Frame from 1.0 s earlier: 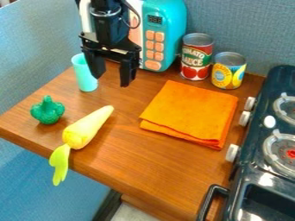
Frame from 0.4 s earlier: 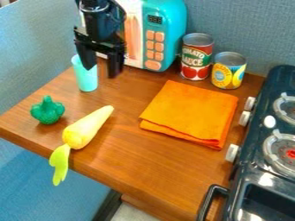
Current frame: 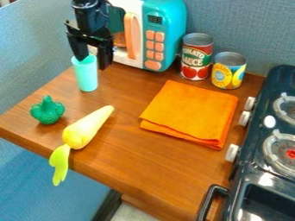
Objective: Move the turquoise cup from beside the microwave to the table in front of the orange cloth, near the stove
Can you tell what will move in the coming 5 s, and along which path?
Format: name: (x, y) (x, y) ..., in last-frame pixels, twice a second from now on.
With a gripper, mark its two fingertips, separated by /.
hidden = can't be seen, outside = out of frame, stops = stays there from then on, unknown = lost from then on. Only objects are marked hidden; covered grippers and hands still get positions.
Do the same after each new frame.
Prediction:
turquoise cup: (85, 72) (85, 72) (85, 72) (85, 72) (83, 73) (82, 73) (77, 71) (81, 73) (98, 65) (149, 121) (186, 146)
black robot gripper: (82, 60)/(103, 69) (82, 57)/(103, 65) (81, 55)/(102, 64) (78, 57)/(99, 65) (79, 67)/(100, 76) (82, 69)/(101, 77) (80, 68)/(86, 72) (84, 70)/(90, 73) (98, 60)/(105, 65) (149, 119)/(155, 124) (188, 149)/(193, 155)

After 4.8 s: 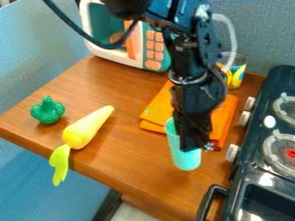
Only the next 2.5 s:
turquoise cup: (183, 143) (190, 150) (193, 155) stops
black robot gripper: (185, 145)/(190, 150) (191, 154)/(196, 161) (195, 158)/(201, 167) (194, 154)/(205, 165) (185, 130)/(204, 152) (139, 96)/(162, 117)

